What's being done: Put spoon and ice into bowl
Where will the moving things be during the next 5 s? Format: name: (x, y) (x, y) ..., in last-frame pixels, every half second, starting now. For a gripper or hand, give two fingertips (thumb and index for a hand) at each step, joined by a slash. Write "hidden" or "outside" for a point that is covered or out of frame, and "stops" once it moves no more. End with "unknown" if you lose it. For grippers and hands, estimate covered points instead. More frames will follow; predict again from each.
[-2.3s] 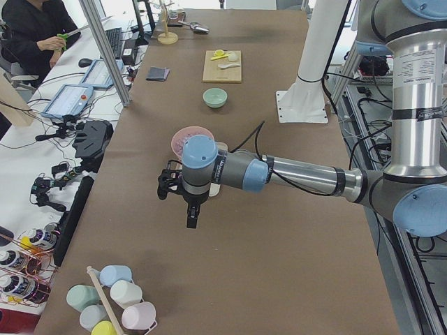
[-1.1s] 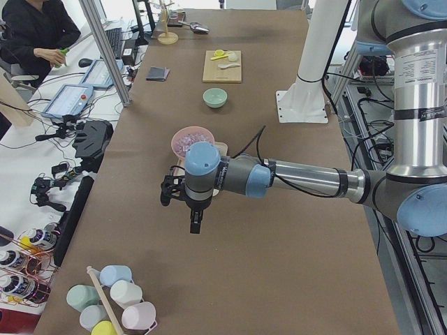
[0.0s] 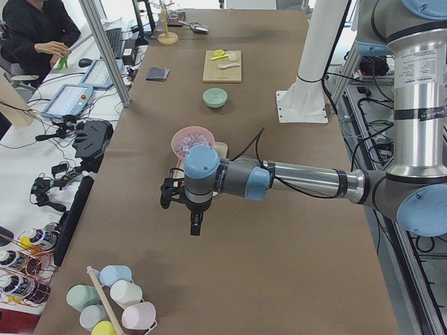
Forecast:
human hand on the left: (64, 46)/(69, 52) (54, 41)/(56, 45) (61, 37)/(65, 42) outside outside outside outside outside outside outside outside
human hand on the right: (51, 61)/(52, 68) (49, 62)/(50, 69) (46, 21)/(46, 19) (48, 7)/(47, 2) (52, 7)/(50, 2) (55, 6)/(53, 1) (56, 5)/(54, 1) stops
robot's left gripper: (196, 231)/(199, 206) (196, 232)/(199, 207) (197, 232)/(199, 207) (196, 231)/(199, 207) (192, 227)/(196, 203) (177, 204)/(185, 182) (167, 165)/(180, 146) (172, 136)/(180, 119) (181, 138)/(187, 123) (183, 144)/(189, 131) (181, 149)/(186, 137)
robot's right gripper: (222, 8)/(223, 3) (222, 8)/(223, 3) (222, 9)/(224, 4) (222, 9)/(223, 5) (221, 9)/(223, 5) (220, 9)/(222, 4) (218, 8)/(219, 4) (215, 8)/(215, 3) (214, 9)/(215, 4) (214, 10)/(216, 7) (215, 17)/(217, 14)

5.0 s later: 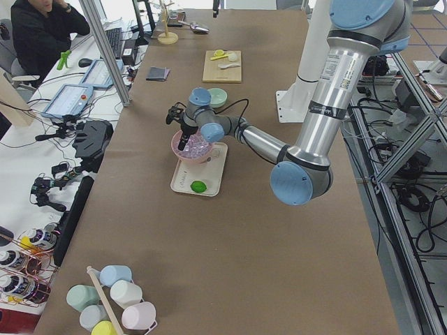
clear ice cube: (183, 150) (183, 150) (183, 150) (183, 147) (182, 139) (177, 129) (172, 118) (173, 115) (173, 112) (173, 109) (175, 108)
robot's left gripper: (181, 149)/(186, 137) (181, 152)/(185, 141) (183, 151)/(186, 144) (184, 150)/(186, 145) (182, 139)/(183, 136) (175, 130)/(177, 126) (173, 119)/(174, 115) (172, 111)/(173, 107) stops
robot's right gripper: (215, 17)/(217, 14) (216, 24)/(217, 21) (217, 27)/(218, 24) (217, 30)/(218, 26) (218, 33)/(219, 28) (220, 42)/(220, 37) (226, 55)/(225, 49) (229, 63)/(228, 57) (231, 67)/(230, 61) (232, 68)/(231, 63) (232, 69)/(231, 65)

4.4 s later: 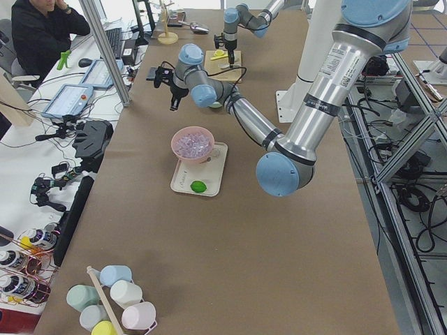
white spoon: (228, 66) (228, 66) (228, 66) hidden hidden hidden hidden hidden hidden (221, 89) (220, 96)
clear ice cube: (173, 110) (174, 108) (176, 107) (187, 102) (202, 95) (215, 89) (212, 92) hidden hidden hidden hidden
robot's left gripper: (172, 110)/(173, 106) (172, 109)/(173, 105) (174, 108)/(175, 104) (183, 99)/(184, 95) (208, 85)/(209, 81) (213, 90)/(213, 87) (208, 91)/(209, 86) (189, 90)/(194, 77) (157, 108)/(167, 94) (142, 127)/(155, 111) (142, 134)/(155, 117)
robot's right gripper: (232, 68)/(230, 62) (232, 69)/(231, 64) (231, 67)/(231, 67) (227, 62)/(226, 62) (222, 61)/(222, 61) (221, 64)/(221, 64) (223, 68)/(223, 67) (225, 74)/(225, 73) (223, 85)/(223, 84) (222, 89)/(223, 89) (222, 89)/(222, 83)

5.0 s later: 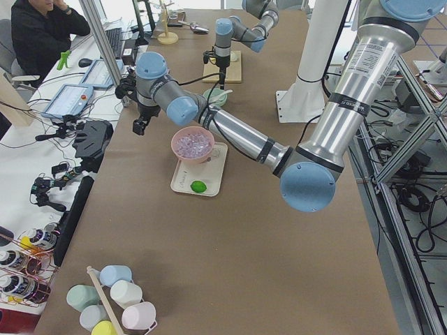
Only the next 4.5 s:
robot's left gripper: (142, 134)/(155, 117) (151, 158)/(164, 141) (157, 198)/(170, 180) (174, 224)/(184, 203) (184, 229)/(191, 205) (188, 229)/(194, 204) (189, 230)/(196, 206) (195, 238)/(201, 214) stops
robot's right gripper: (222, 89)/(222, 83) (210, 61)/(209, 53) (194, 41)/(194, 34) (206, 22)/(205, 16) (217, 14)/(217, 9) (220, 15)/(220, 9) stops

